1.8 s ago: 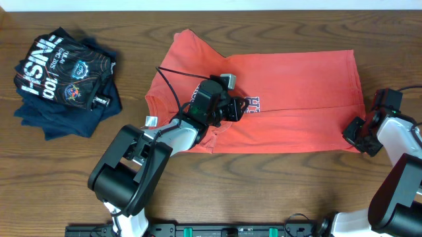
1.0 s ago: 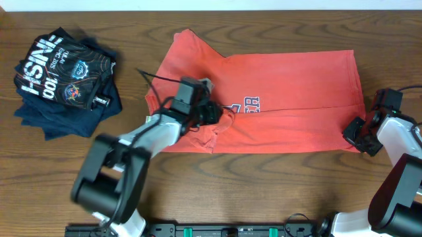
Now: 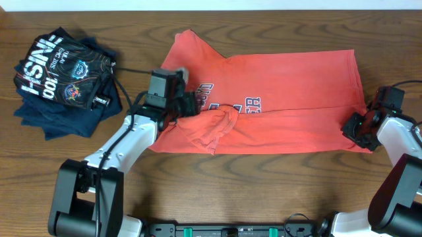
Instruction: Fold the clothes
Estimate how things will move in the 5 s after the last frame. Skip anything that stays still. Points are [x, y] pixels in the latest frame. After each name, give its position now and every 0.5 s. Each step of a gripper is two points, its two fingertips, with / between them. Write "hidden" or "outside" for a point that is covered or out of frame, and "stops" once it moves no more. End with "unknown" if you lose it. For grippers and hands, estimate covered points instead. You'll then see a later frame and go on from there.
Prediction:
red T-shirt: [256, 101] [256, 101] [245, 115] [245, 126] stops
robot's left gripper: [190, 102]/[202, 101] [164, 125]/[177, 123] [150, 150]/[164, 146] [147, 164]/[161, 160] [141, 93]/[167, 88] [151, 56]/[175, 52] [165, 62]/[169, 61] [169, 62]/[170, 62] [167, 56]/[167, 56] stops
robot's right gripper: [347, 132]/[353, 136] [339, 124]/[351, 131] [339, 145]/[346, 150] [342, 154]/[349, 159] [332, 100]/[354, 112] [323, 96]/[347, 107] [329, 97]/[345, 103] [329, 84]/[348, 89] [326, 62]/[355, 68] [327, 72]/[350, 77] [332, 70]/[348, 74]

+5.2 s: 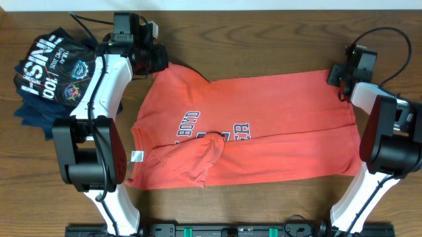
red T-shirt: [245, 128] [245, 128] [245, 130] [245, 146] [245, 151] stops
robot's left gripper: [167, 61]/[167, 61] [167, 62]/[168, 62] [163, 83]/[164, 82] [146, 111]/[147, 111] [146, 122]/[146, 122] [148, 137]/[149, 137] [153, 148]/[154, 148] [152, 149]/[153, 149] [153, 141]/[153, 141] [163, 128]/[163, 128] [150, 147]/[150, 146]
robot's right gripper: [334, 70]/[346, 73] [340, 73]/[340, 73] [351, 80]/[351, 80] [352, 117]/[352, 117] [363, 129]/[363, 129] [372, 135]/[372, 135] [370, 138]/[370, 138] [370, 142]/[370, 142] [368, 148]/[368, 148] [362, 153]/[362, 153] [363, 152]/[363, 152]

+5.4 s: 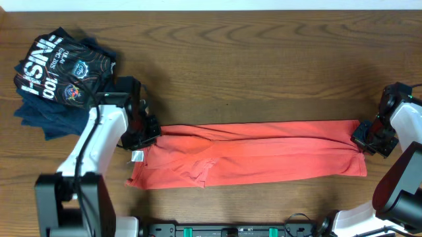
robot's left gripper: [154, 142]/[156, 141] [145, 125]/[162, 118] [176, 125]/[193, 121] [190, 138]/[190, 137] [196, 147]/[197, 147] [185, 139]/[201, 135] [191, 138]/[192, 138] [186, 142]/[196, 140] [183, 144]/[196, 141] [198, 147]/[199, 147] [208, 166]/[217, 166]

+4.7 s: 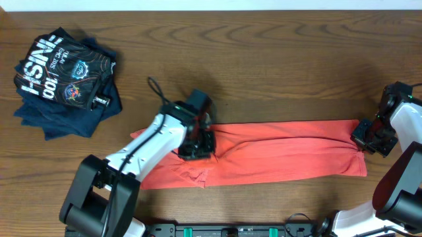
red T-shirt: [245, 153] [245, 153] [245, 153] [245, 153] [245, 153] [245, 153] [247, 154] [244, 154] [239, 154] [232, 154] [229, 154]
robot's left gripper: [210, 158]/[211, 158] [200, 157]/[210, 157] [186, 137]/[188, 137] [172, 150]/[174, 150] [166, 153]/[173, 151] [160, 148]/[177, 145] [159, 147]/[177, 143] [153, 144]/[172, 139] stops
robot's right gripper: [362, 150]/[362, 150] [362, 150]/[362, 150] [362, 150]/[362, 150] [362, 149]/[362, 149] [357, 146]/[371, 156] [344, 146]/[363, 158] [352, 148]/[352, 149] [361, 143]/[362, 143] [329, 131]/[329, 131] [287, 138]/[288, 138] [267, 143]/[269, 143]

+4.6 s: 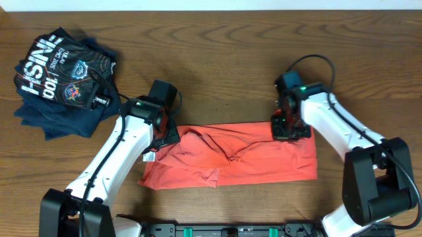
robot's right gripper: [281, 139]/[281, 139] [264, 144]/[268, 144] [257, 154]/[266, 152] [285, 125]/[298, 126] [288, 147]/[299, 148] [246, 161]/[254, 159] [267, 148]/[277, 146] [281, 144]/[290, 144] [249, 168]/[254, 166] [272, 157]/[278, 156] [282, 155]/[290, 155]

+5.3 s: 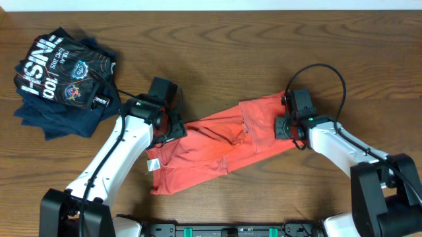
robot's left gripper: [158, 138]/[180, 130] [159, 139]/[181, 132] [159, 139]/[181, 132] [159, 140]/[181, 133] [159, 140]/[181, 133] [159, 140]/[181, 133] [157, 142]/[181, 135] [151, 162]/[180, 153] [152, 167]/[180, 156] [160, 166]/[179, 155] [175, 158]/[176, 158]
robot's right gripper: [279, 127]/[288, 127] [273, 132]/[287, 130] [252, 145]/[265, 139] [258, 144]/[258, 143] [271, 151]/[271, 151] [263, 159]/[265, 157] [259, 152]/[263, 149] [269, 136]/[282, 131] stops

